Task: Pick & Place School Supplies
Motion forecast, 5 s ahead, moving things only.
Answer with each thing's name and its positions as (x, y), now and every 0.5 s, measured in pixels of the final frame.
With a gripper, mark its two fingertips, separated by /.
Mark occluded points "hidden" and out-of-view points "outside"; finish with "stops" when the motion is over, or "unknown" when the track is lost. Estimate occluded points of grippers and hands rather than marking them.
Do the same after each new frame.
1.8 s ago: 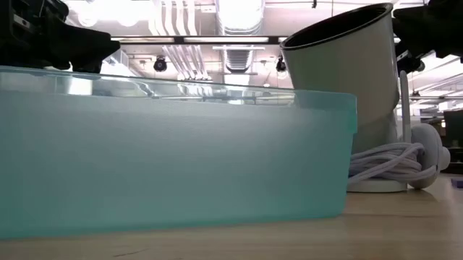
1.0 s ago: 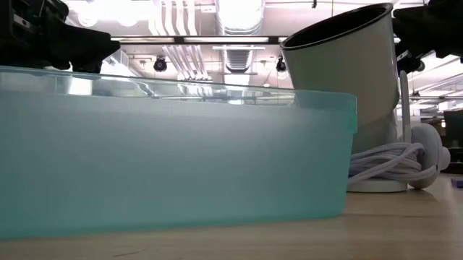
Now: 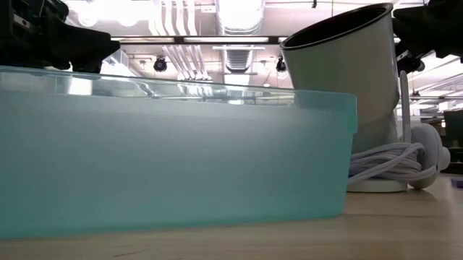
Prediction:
robot's right gripper: (392, 17)/(385, 22) (392, 17)/(385, 22) (392, 17)/(385, 22) (392, 17)/(385, 22) (391, 17)/(385, 23) (391, 17)/(385, 23) (393, 7)/(386, 13) (368, 27)/(367, 32) (368, 38)/(372, 41) (361, 74)/(366, 76) (365, 102)/(373, 103)

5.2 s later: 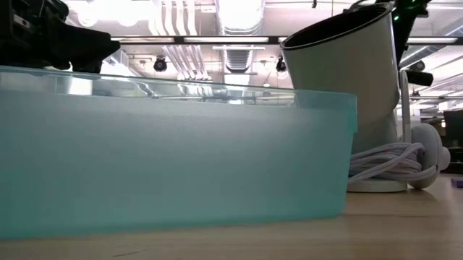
robot's right gripper: (361, 110)/(373, 112) (361, 132)/(377, 132) (358, 149)/(373, 148) (358, 155)/(372, 154) (358, 155)/(373, 154) (358, 164)/(372, 163) (360, 169)/(374, 169) (361, 169)/(365, 168) (356, 165)/(360, 165) (356, 160)/(359, 160) (353, 159)/(362, 160)

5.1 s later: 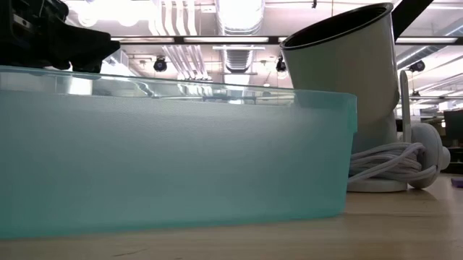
robot's right gripper: (351, 159)/(363, 159) (351, 166)/(365, 166) (352, 171)/(365, 170) (355, 171)/(360, 171) (351, 160)/(356, 160) (335, 126)/(339, 127) (304, 72)/(307, 75) (288, 14)/(287, 20) outside outside outside

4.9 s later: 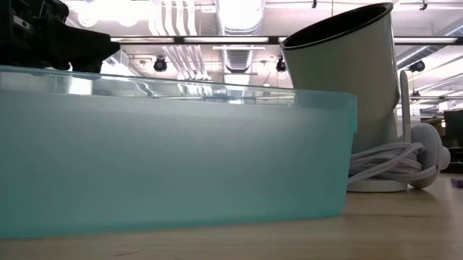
white desk lamp with coiled cord: (360, 101) (360, 101) (360, 101) (349, 104) (340, 106) (333, 107) (366, 107) (366, 107) (366, 107) (367, 109) (367, 112)
dark rectangular eraser: hidden hidden hidden (236, 30) (245, 30) (261, 32) (297, 43) (315, 1) hidden hidden (268, 65)
robot's right gripper: outside outside outside (227, 9)/(230, 20) (231, 34)/(233, 43) (255, 24)/(256, 33) (287, 36)/(287, 43) outside outside outside (256, 32)/(263, 42)

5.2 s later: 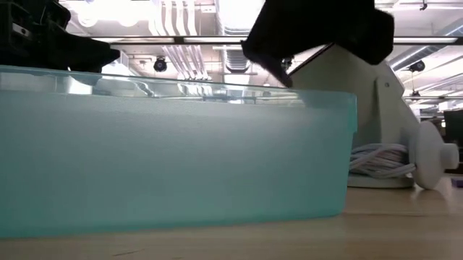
white desk lamp with coiled cord: (367, 113) (363, 114) (363, 114) (363, 114) (361, 114) (359, 114) stops
dark rectangular eraser: (268, 65) (258, 97) (281, 123) (291, 130) (268, 192) stops
robot's right gripper: (253, 58)/(260, 66) (247, 90)/(254, 96) (262, 117)/(270, 123) (265, 121)/(279, 131) (239, 77)/(255, 94) outside outside (417, 9)/(431, 15) (429, 46)/(448, 54) (440, 90)/(462, 101) (431, 105)/(458, 115)

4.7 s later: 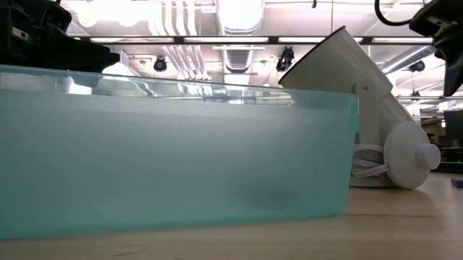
robot's right gripper: (450, 97)/outside (431, 125)/(459, 132) (433, 128)/(458, 134) (453, 100)/(435, 102) (461, 121)/(440, 120) outside/(444, 150) (432, 155)/(423, 154) (442, 167)/(430, 166) outside/(460, 182) outside outside

